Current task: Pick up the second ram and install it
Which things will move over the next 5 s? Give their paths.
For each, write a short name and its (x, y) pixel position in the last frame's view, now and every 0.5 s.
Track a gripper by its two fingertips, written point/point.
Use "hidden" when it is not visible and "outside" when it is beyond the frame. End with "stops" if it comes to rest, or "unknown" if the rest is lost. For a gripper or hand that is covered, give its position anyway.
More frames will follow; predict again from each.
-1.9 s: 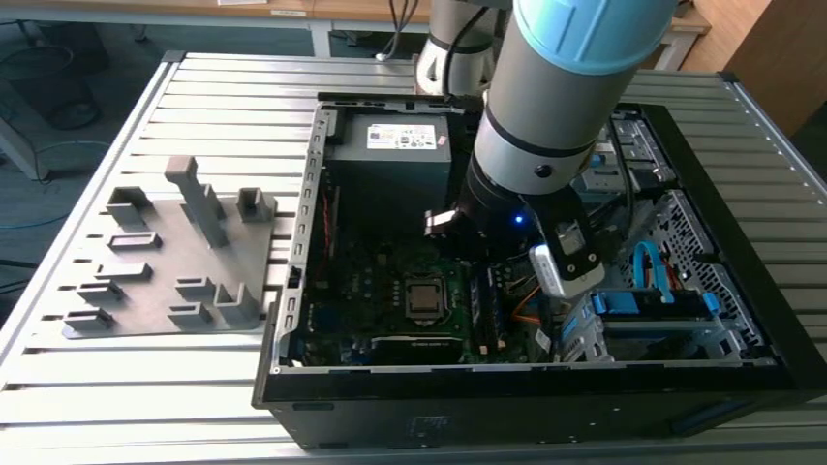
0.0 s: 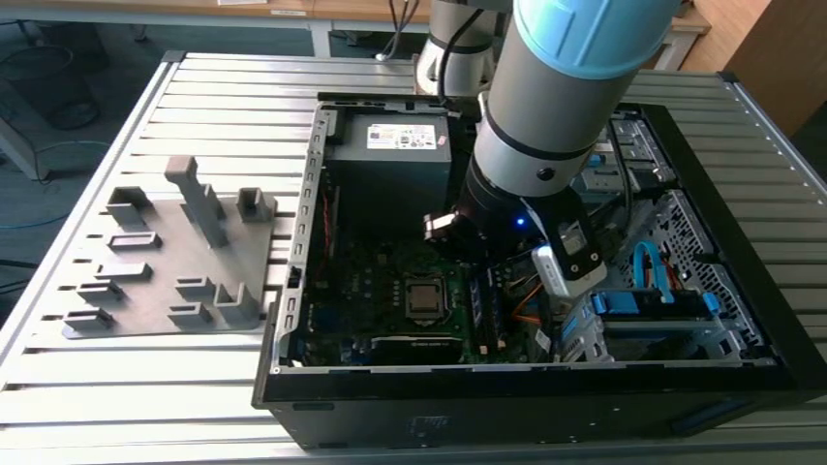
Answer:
gripper: (476, 273)/(472, 273) (476, 273)/(472, 273) (475, 275)/(472, 275) (474, 278)/(471, 278) (474, 280)/(471, 280) (475, 283)/(471, 283) (475, 285)/(471, 285) (478, 289)/(475, 288) stops

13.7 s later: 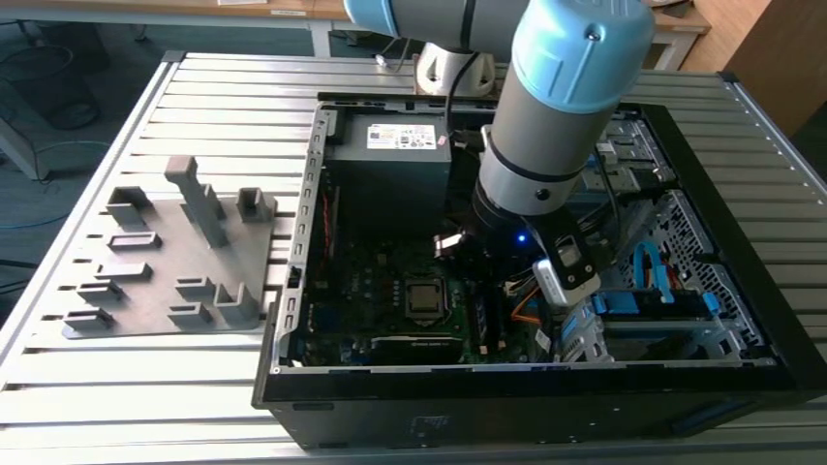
gripper: (481, 291)/(477, 291) (481, 292)/(478, 292) (481, 292)/(478, 292) (480, 295)/(477, 295) (480, 295)/(477, 295) (483, 295)/(474, 296) (485, 290)/(476, 291) (489, 280)/(479, 280) (487, 264)/(485, 264) stops

